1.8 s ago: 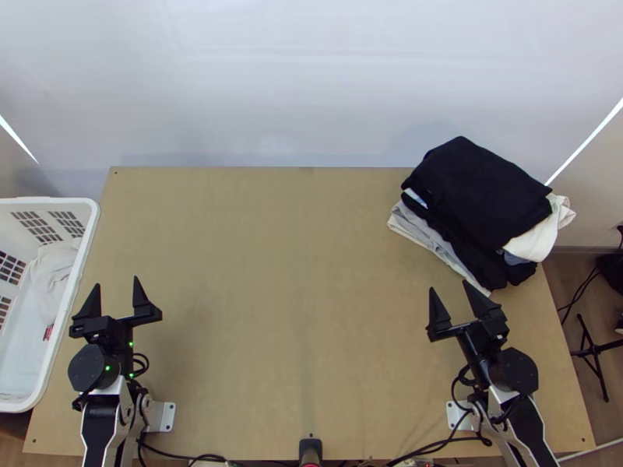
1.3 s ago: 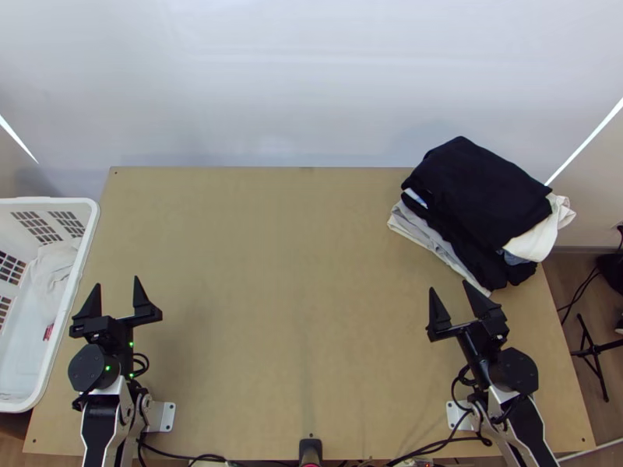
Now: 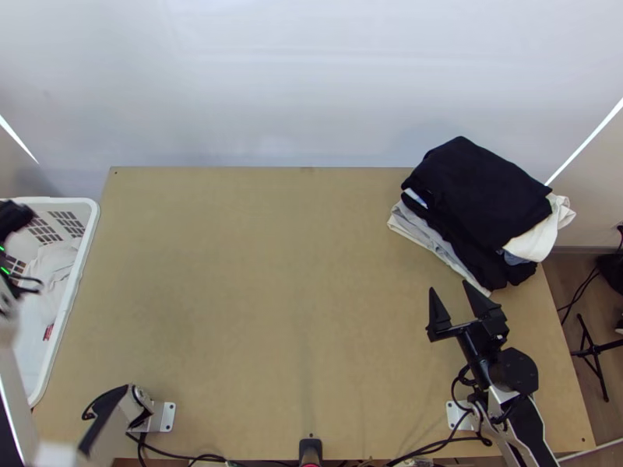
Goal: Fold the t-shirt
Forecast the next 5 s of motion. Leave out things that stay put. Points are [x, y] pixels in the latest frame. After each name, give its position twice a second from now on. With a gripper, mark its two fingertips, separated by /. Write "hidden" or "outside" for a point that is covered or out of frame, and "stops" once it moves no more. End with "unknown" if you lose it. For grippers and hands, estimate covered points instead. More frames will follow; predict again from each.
white t-shirt: [53, 277] [53, 277] [53, 277] [53, 277] [50, 274] [39, 256] [47, 228] [136, 224] [214, 262] [259, 287] [287, 315]
robot's left gripper: outside/[5, 201] outside [13, 290]/[33, 266] [31, 297]/[50, 277] [47, 289]/[49, 287] outside [5, 140]/[5, 140] [207, 197]/[207, 197] [310, 273]/[310, 273] [362, 325]/[362, 325] [354, 388]/[355, 389]

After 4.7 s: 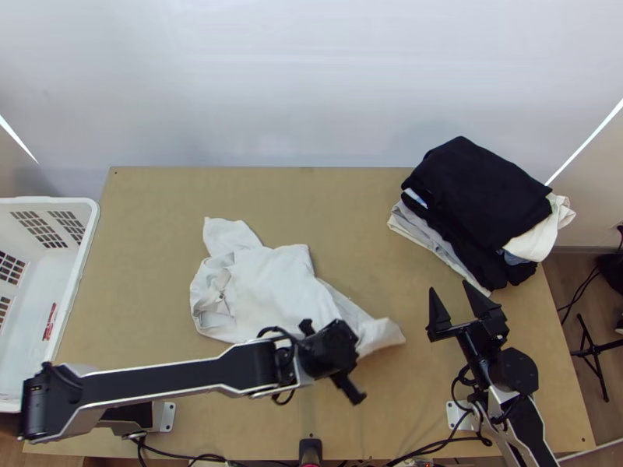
white t-shirt: [277, 297] [293, 327] [296, 333] stops
robot's left gripper: [361, 351]/[361, 351] [353, 370]/[367, 401] [273, 210]/[304, 221] [143, 221]/[177, 216] [104, 260]/[139, 249] [115, 265]/[149, 254] [132, 255]/[164, 245] [138, 250]/[170, 240] [139, 248]/[171, 239] [140, 247]/[172, 239] [144, 242]/[175, 235]
robot's right gripper: [427, 288]/[463, 281] [427, 288]/[463, 281] [427, 288]/[463, 281] [427, 288]/[463, 281] [426, 289]/[460, 281] [416, 295]/[448, 284] [390, 279]/[423, 265] [310, 250]/[344, 242] [293, 258]/[318, 248] [296, 266]/[320, 259] [297, 279]/[313, 273]

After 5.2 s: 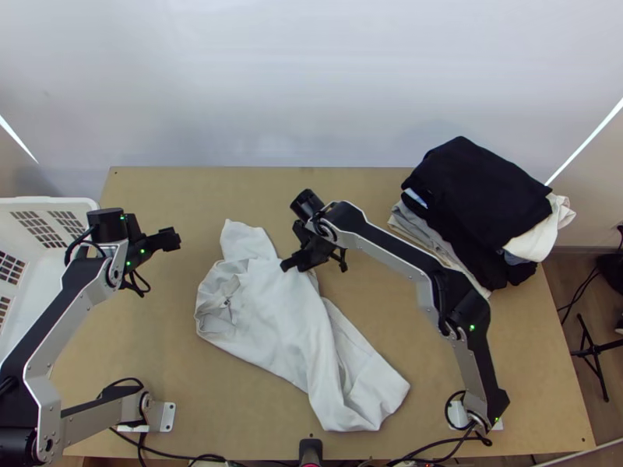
white t-shirt: [296, 332] [294, 302] [298, 216] [311, 208] [316, 214] [318, 214] [318, 212] [295, 181] [259, 156] [228, 178] [211, 224]
robot's left gripper: [145, 241]/[176, 234] [145, 234]/[177, 227] [156, 230]/[188, 224] [210, 248]/[240, 254] [250, 264]/[277, 277] [278, 242]/[304, 253] [300, 244]/[301, 244] [211, 146]/[211, 146] [149, 119]/[149, 119] [55, 121]/[56, 121] [57, 191]/[57, 191]
robot's right gripper: [298, 271]/[300, 269] [276, 196]/[276, 196] [281, 69]/[282, 68] [328, 78]/[328, 78] [328, 92]/[329, 92] [325, 97]/[326, 96] [337, 95]/[338, 94] [367, 87]/[367, 87] [394, 96]/[395, 96] [405, 121]/[406, 121] [390, 167]/[391, 167]

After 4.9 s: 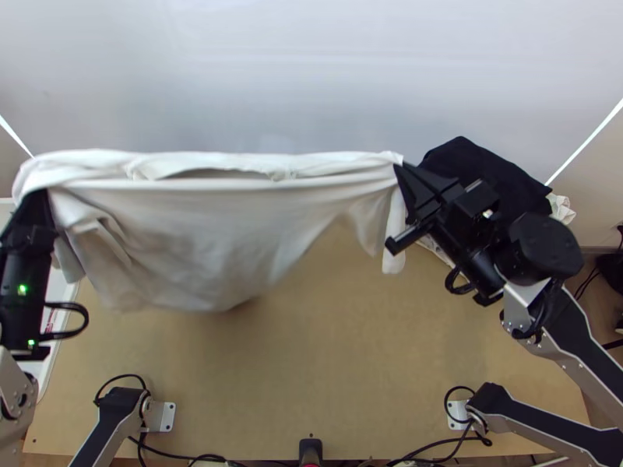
white t-shirt: [202, 220] [243, 241] [272, 247] [275, 232] [274, 232] [274, 232] [274, 232] [274, 232] [275, 232] [289, 244] [292, 250]
robot's left gripper: [43, 179]/[43, 179] [148, 206]/[149, 205] [213, 173]/[213, 173] [217, 141]/[242, 136] [189, 147]/[223, 166] [228, 256]/[243, 291] [245, 314]/[245, 349] [243, 304]/[243, 330] [250, 303]/[250, 303] [255, 329]/[255, 329] [257, 300]/[257, 300]
robot's right gripper: [393, 159]/[394, 159] [388, 187]/[388, 186] [386, 193]/[386, 193] [388, 187]/[388, 187] [386, 183]/[387, 183] [386, 182]/[386, 182] [390, 181]/[390, 181] [391, 183]/[391, 182] [392, 183]/[393, 183] [397, 179]/[397, 179] [397, 177]/[397, 177]

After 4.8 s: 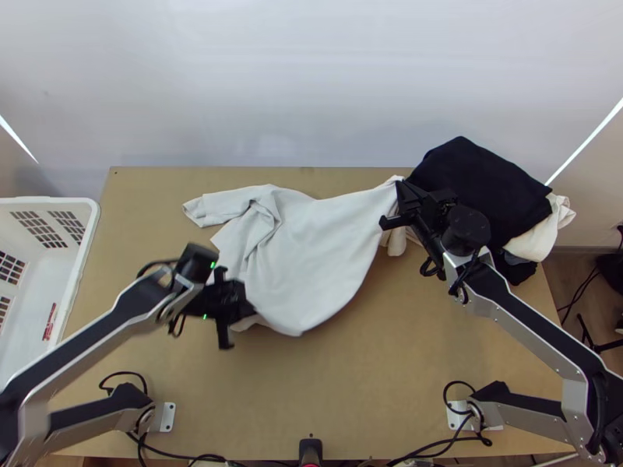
white t-shirt: [293, 251] [291, 247] [290, 245] [290, 245] [290, 245] [290, 245] [290, 245] [290, 245] [291, 244] [293, 242] [297, 236]
robot's left gripper: [257, 316]/[257, 316] [257, 245]/[269, 266] [238, 227]/[256, 251] [238, 282]/[242, 316] [258, 311]/[258, 325] [262, 307]/[262, 319] [261, 296]/[262, 308] [264, 296]/[265, 307] [261, 296]/[262, 307] [268, 295]/[268, 300] [273, 271]/[273, 271]

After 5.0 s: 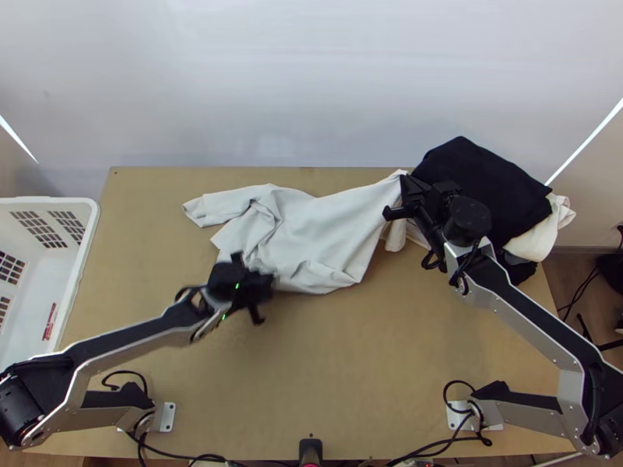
white t-shirt: [297, 236] [298, 235] [299, 233] [299, 235] [298, 237] [298, 237] [298, 237] [296, 232] [291, 214] [294, 186] [297, 161]
robot's left gripper: [273, 275]/[273, 275] [265, 244]/[265, 244] [274, 262]/[274, 262] [275, 265]/[279, 268] [267, 269]/[276, 275] [255, 272]/[268, 283] [264, 276]/[277, 287] [274, 274]/[274, 274] [211, 180]/[211, 180] [158, 129]/[158, 129] [89, 119]/[89, 119]
robot's right gripper: [401, 172]/[401, 172] [404, 176]/[404, 176] [406, 174]/[407, 174] [406, 174]/[407, 174] [406, 173]/[407, 173] [406, 175]/[406, 175] [406, 176]/[407, 176] [408, 173]/[409, 173] [412, 172]/[413, 172] [406, 95]/[407, 95] [451, 90]/[452, 89]

